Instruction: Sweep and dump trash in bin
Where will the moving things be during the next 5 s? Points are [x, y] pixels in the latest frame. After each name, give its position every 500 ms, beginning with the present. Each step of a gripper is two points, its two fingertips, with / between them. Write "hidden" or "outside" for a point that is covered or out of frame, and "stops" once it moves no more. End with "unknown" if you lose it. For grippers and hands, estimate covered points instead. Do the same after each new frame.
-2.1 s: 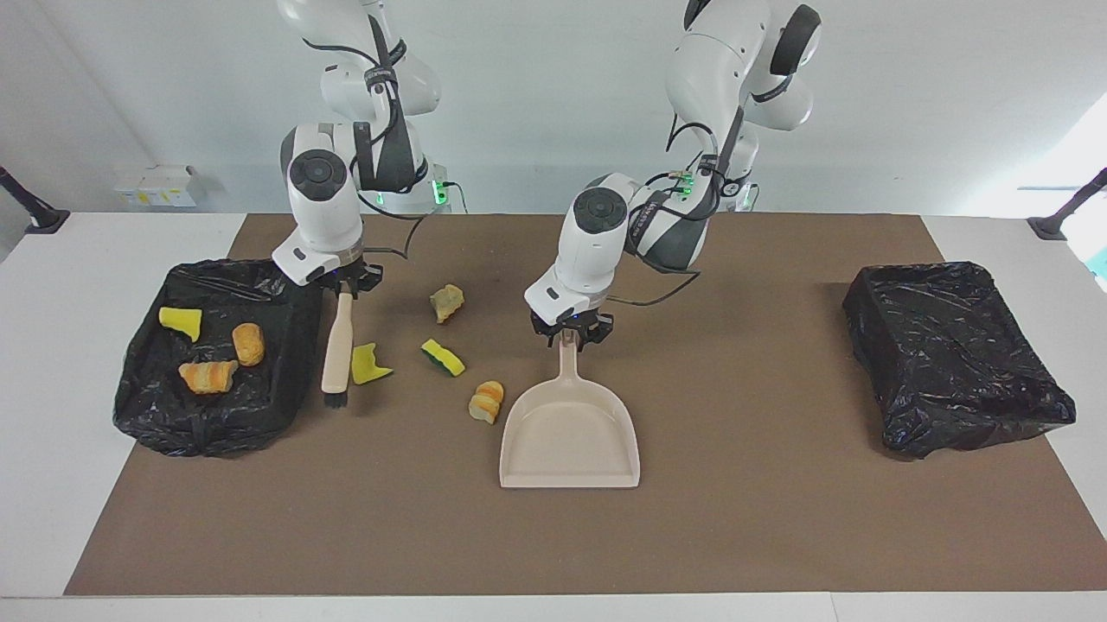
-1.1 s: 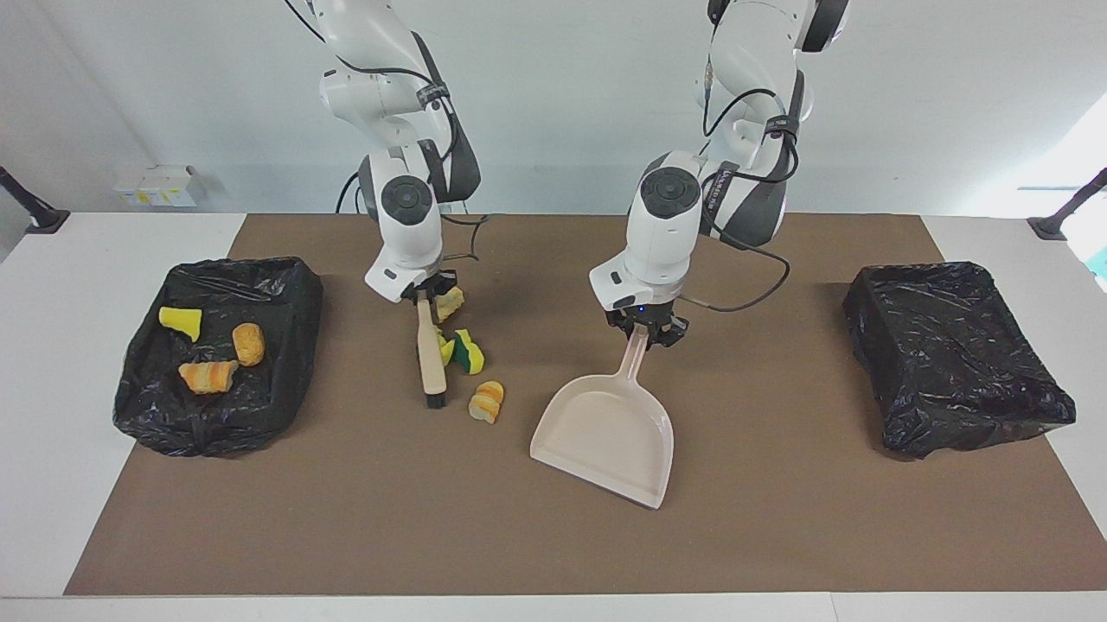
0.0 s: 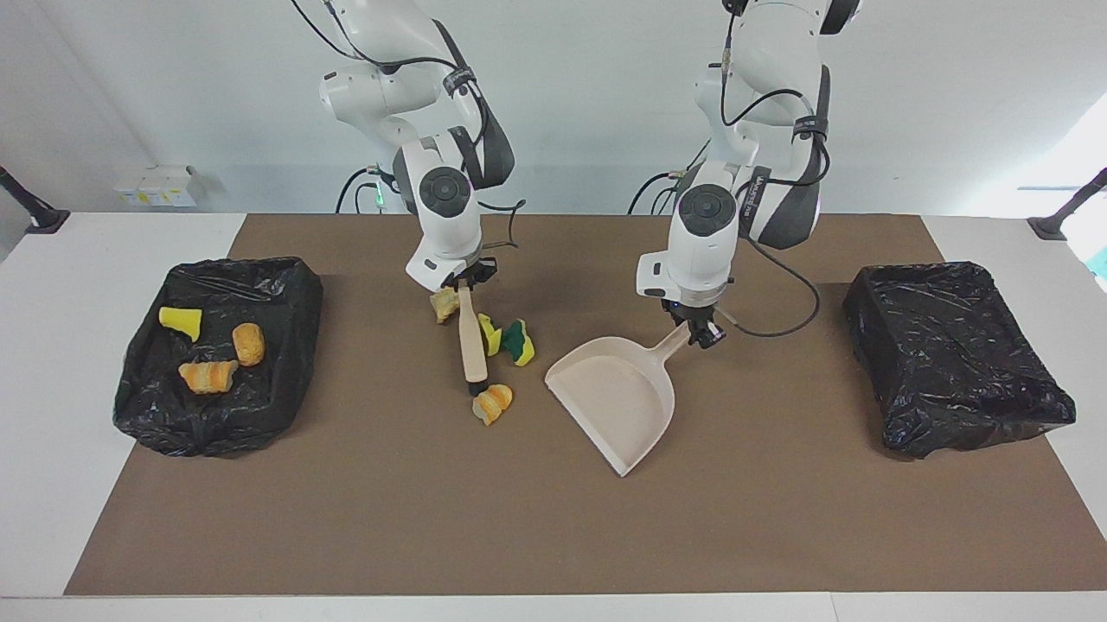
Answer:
beige hand brush: [472, 340] [467, 335] [462, 333] [444, 327] [413, 325] [413, 314] [419, 287] [430, 288] [412, 293] [392, 284] [417, 275]
beige dustpan: [616, 396] [623, 396] [625, 392] [647, 368] [642, 365] [639, 365] [638, 368] [638, 368] [638, 368] [635, 365] [625, 357]
notched yellow-green sponge piece: [488, 335] [493, 328] [489, 330] [464, 332] [448, 323] [436, 319] [431, 303] [430, 310] stops
robot's left gripper: [684, 331]/[707, 352] [678, 332]/[707, 359] [698, 346]/[708, 358] [730, 341]/[736, 355] [719, 335]/[725, 348] [714, 333]/[721, 345] [714, 333]/[721, 345] [714, 333]/[721, 345] [714, 333]/[721, 346] [708, 333]/[714, 345] [702, 328]/[708, 341]
robot's right gripper: [456, 281]/[468, 281] [453, 282]/[465, 281] [451, 278]/[464, 278] [438, 269]/[451, 269] [414, 267]/[427, 267] [415, 242]/[428, 242] [426, 235]/[438, 236] [456, 231]/[469, 233] [419, 235]/[432, 238] [416, 215]/[426, 220] [458, 229]/[468, 235]

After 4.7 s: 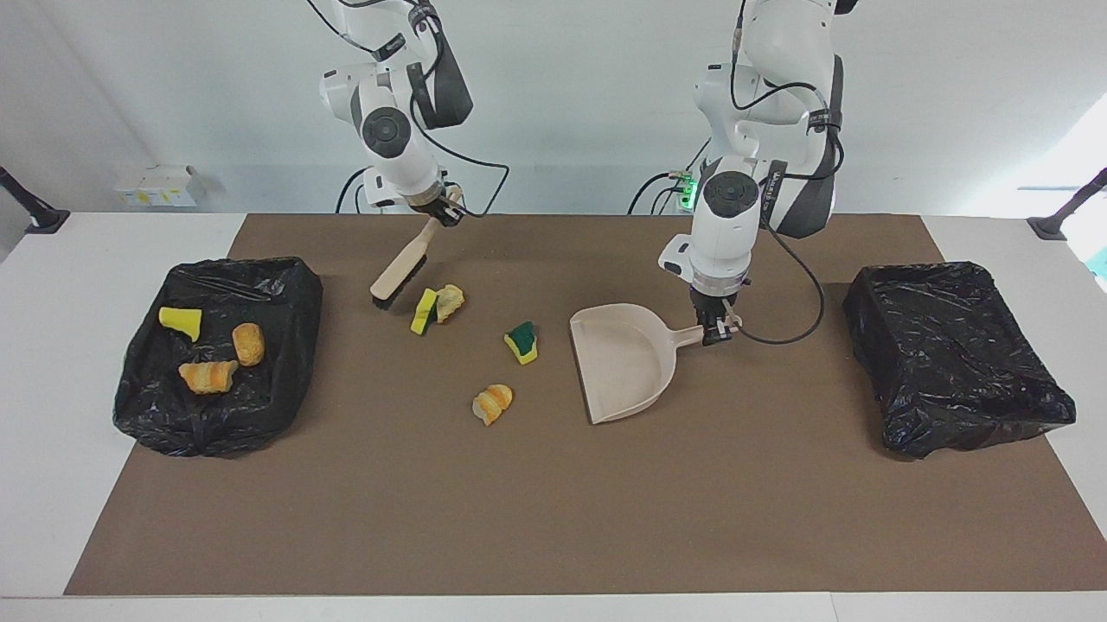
beige hand brush: [403, 266] [426, 281] [450, 296] [541, 334] [563, 331] [511, 337] [451, 368] [512, 367] [574, 359] [573, 338] [539, 314]
beige dustpan: [626, 358] [624, 356] [621, 354] [622, 355] [623, 358] [623, 363] [623, 366] [624, 368] [624, 370] [624, 374] [635, 385]
notched yellow-green sponge piece: [424, 311] [436, 317] [449, 323] [557, 366] [600, 380] [596, 388] [598, 393] [606, 394] [622, 389] [624, 382] [634, 390]
green-yellow sponge wedge: [521, 342] [521, 342] [521, 342] [592, 360] [640, 370] [644, 373] [647, 375] [649, 376] [653, 374] [654, 374] [665, 382]
pale bread chunk: [448, 302] [454, 305] [461, 308] [559, 346] [600, 357] [601, 364] [602, 368] [610, 368] [621, 364] [626, 357] [635, 365]
orange croissant piece: [491, 404] [491, 404] [491, 404] [491, 404] [491, 404] [491, 404] [491, 404] [546, 388] [597, 371] [601, 360] [608, 370]
robot's right gripper: [437, 217]/[447, 223] [468, 238]/[478, 243] [500, 262]/[511, 266] [553, 287]/[565, 288] [562, 275]/[574, 273] [500, 278]/[513, 275] [429, 312]/[442, 310] [482, 321]/[494, 318] [556, 311]/[568, 307] [553, 286]/[564, 282] [518, 261]/[531, 258]

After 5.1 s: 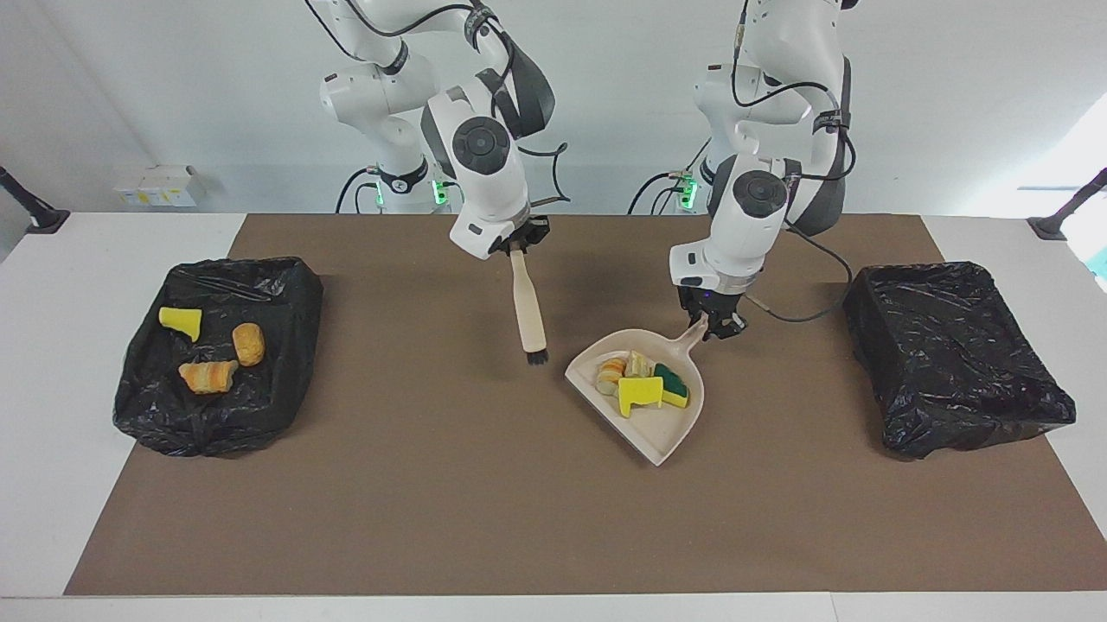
beige hand brush: [528, 308] [547, 283] [563, 274] stops
beige dustpan: [638, 389] [713, 403] [807, 390] [888, 361] [945, 335] [996, 332] [1015, 330] [1026, 332] [1034, 330] stops
notched yellow-green sponge piece: [638, 394] [716, 408] [813, 399] [894, 365] [949, 337] [988, 335] [989, 337] [971, 350] [956, 366] stops
green-yellow sponge wedge: [669, 385] [742, 394] [833, 382] [914, 355] [975, 335] [1030, 332] [1042, 331] [1036, 337] [1035, 337] [1034, 335] [1026, 346]
pale bread chunk: [638, 368] [702, 380] [793, 370] [874, 337] [931, 313] [981, 311] [991, 310] [976, 319] [968, 333] stops
orange croissant piece: [611, 375] [675, 392] [766, 385] [845, 348] [902, 321] [947, 318] [957, 315] [943, 319] [937, 325] stops
robot's left gripper: [694, 329]/[706, 338] [745, 326]/[761, 334] [844, 307]/[862, 315] [949, 278]/[967, 288] [1021, 266]/[1039, 276] [1079, 266]/[1098, 276] outside outside outside outside outside
robot's right gripper: [510, 253]/[523, 250] [531, 235]/[543, 234] [553, 231]/[565, 231] [554, 230]/[565, 229] [547, 228]/[572, 228] [524, 221]/[568, 222] [461, 235]/[512, 228] [360, 250]/[418, 241] [288, 247]/[352, 244] [250, 241]/[313, 245] [246, 237]/[309, 241]

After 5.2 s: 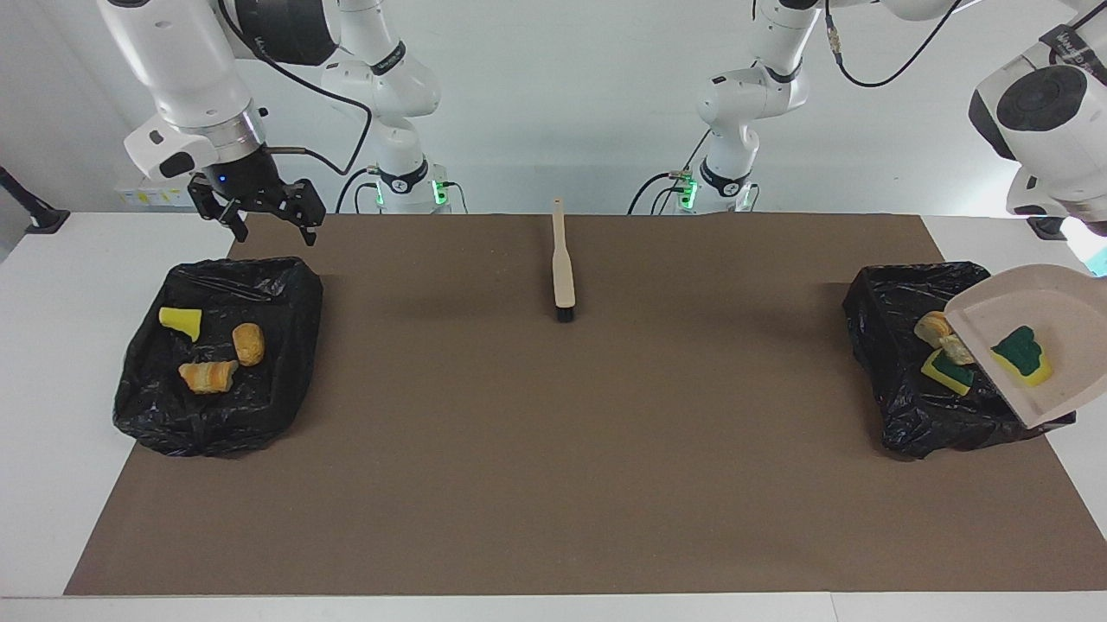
beige dustpan: [1036, 339] [977, 351] [864, 363] [667, 384] [593, 401] [605, 408] [783, 377] [893, 349] [988, 333] [1042, 313] [1053, 297]
green-yellow sponge wedge: [1021, 354] [946, 370] [835, 378] [642, 392] [571, 409] [582, 416] [754, 377] [866, 343] [960, 326] [1011, 319] [995, 346]
robot's left gripper: outside [1050, 273]/[1072, 284] [876, 287]/[896, 296] [697, 304]/[714, 310] [619, 324]/[634, 329] [658, 332]/[675, 336] [822, 289]/[841, 297] [982, 262]/[1001, 272] outside outside outside
robot's right gripper: [246, 237]/[309, 241] [246, 237]/[309, 241] [237, 236]/[300, 241] [231, 233]/[294, 238] [238, 216]/[298, 221] stops

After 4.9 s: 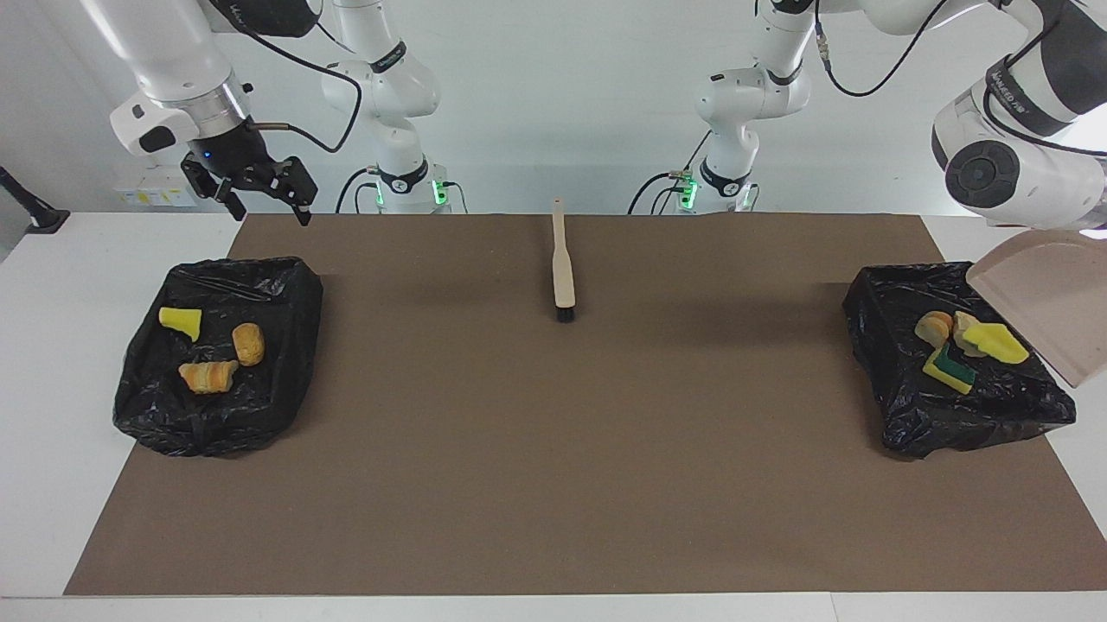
beige dustpan: [1053, 297] [1053, 295] [927, 346] [809, 367] [619, 423] [597, 421] [583, 417] [574, 415] stops
green-yellow sponge wedge: [996, 342] [988, 366] hidden [988, 366] stops
robot's left gripper: outside outside [975, 250]/[998, 258] [792, 282]/[812, 289] [627, 338]/[644, 342] [581, 339]/[597, 340] [561, 340]/[576, 339] [549, 342]/[579, 340] [586, 356]/[634, 352] [680, 353]/[730, 349] [774, 315]/[826, 312]

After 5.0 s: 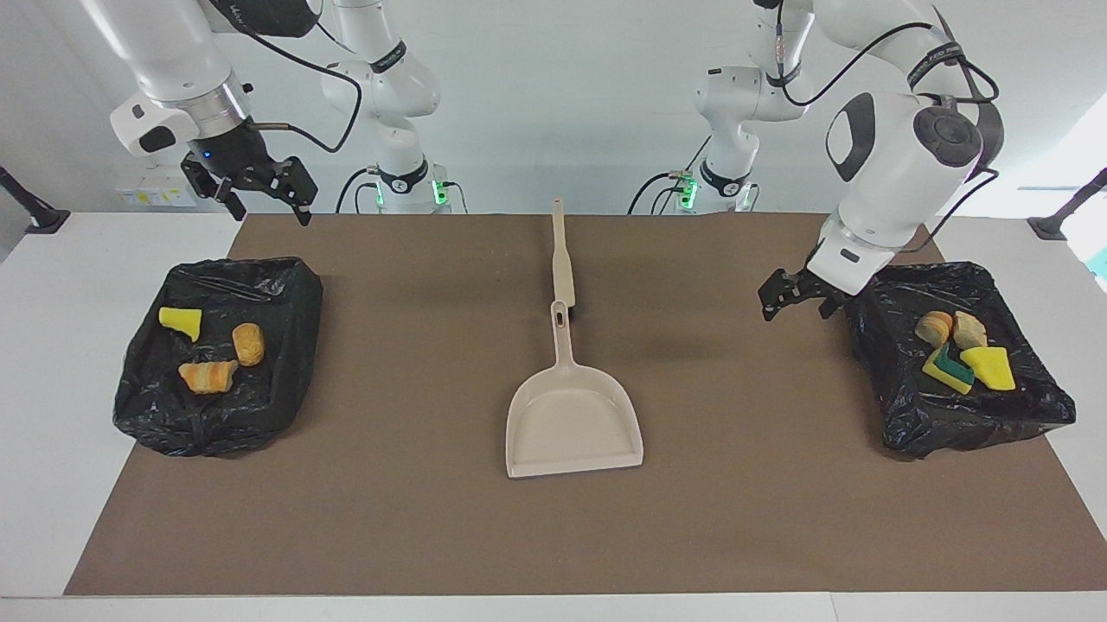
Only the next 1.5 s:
robot's left gripper: [772, 316]/[825, 313] [816, 280]/[872, 274] [829, 243]/[886, 237] [834, 218]/[893, 214]

